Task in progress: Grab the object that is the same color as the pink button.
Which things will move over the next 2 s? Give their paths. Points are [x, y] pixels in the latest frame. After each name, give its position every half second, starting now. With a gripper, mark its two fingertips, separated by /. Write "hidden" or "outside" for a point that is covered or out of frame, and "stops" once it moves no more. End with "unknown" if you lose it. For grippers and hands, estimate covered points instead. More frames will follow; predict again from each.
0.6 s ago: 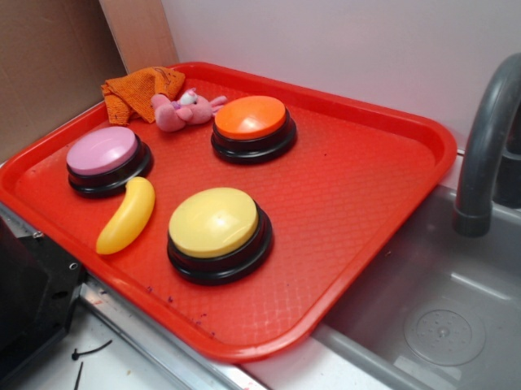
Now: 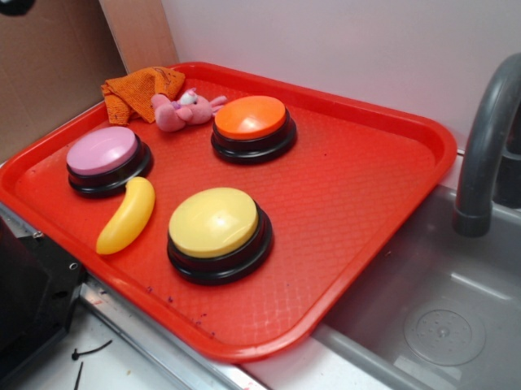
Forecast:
robot's right gripper: outside/[18, 11] [79, 29]/[99, 59] [145, 54]/[153, 88] [178, 87]/[177, 120] [190, 106]/[186, 135]

